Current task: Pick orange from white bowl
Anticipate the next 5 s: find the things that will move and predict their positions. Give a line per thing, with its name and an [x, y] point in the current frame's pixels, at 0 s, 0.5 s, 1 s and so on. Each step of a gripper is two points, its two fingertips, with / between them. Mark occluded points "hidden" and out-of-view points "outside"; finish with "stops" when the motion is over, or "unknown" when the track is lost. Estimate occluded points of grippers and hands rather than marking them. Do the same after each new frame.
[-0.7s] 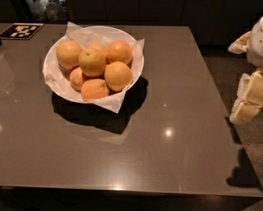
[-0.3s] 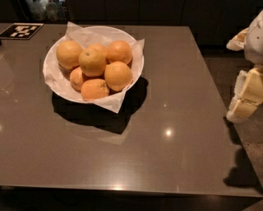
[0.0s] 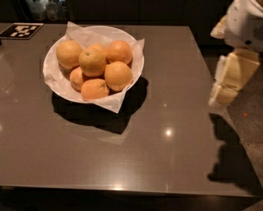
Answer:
robot gripper: [215, 105]/[212, 35] [200, 99]/[196, 31] [164, 97]/[163, 32] [126, 94]/[132, 34] [108, 84]/[121, 29] [91, 75]/[118, 23] [85, 71]/[122, 21] [77, 70]/[119, 22] [68, 69]/[111, 28] [65, 69]/[106, 36] [65, 70]/[104, 40]

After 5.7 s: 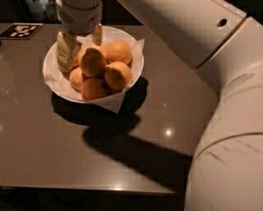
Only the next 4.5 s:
orange with greenish tint: [92, 62] [92, 62] [93, 62] [93, 63] [92, 61] [95, 55] [101, 45] [103, 38] [101, 37] [107, 41]
robot gripper: [64, 69]/[98, 44] [67, 75]/[99, 49] [75, 78]/[102, 53] [83, 78]/[103, 55] [84, 74]/[103, 53] [86, 66]/[106, 48] [93, 54]/[111, 40] [95, 47]/[111, 34] [93, 46]/[110, 33] [96, 50]/[115, 37]

